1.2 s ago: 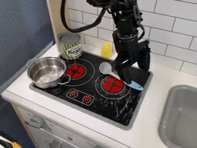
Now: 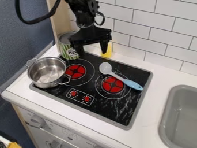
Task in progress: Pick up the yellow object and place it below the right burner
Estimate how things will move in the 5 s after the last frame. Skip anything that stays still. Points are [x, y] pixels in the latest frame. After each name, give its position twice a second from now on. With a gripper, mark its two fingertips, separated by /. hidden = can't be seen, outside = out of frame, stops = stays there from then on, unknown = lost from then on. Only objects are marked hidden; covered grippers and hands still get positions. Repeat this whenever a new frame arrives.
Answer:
yellow toy corn: [106, 50] [106, 50] [106, 50] [106, 50] [105, 50] [105, 48] [102, 44] [98, 61] [96, 82] [97, 97] [98, 99]
robot gripper: [82, 56]/[104, 53] [88, 53]/[108, 53] [94, 51]/[113, 52] [96, 52]/[112, 54] [98, 52]/[111, 55] [99, 50]/[110, 52] [96, 47]/[108, 49] [91, 64]/[104, 67] [88, 83]/[101, 88] [88, 98]/[102, 103] [88, 100]/[105, 107]

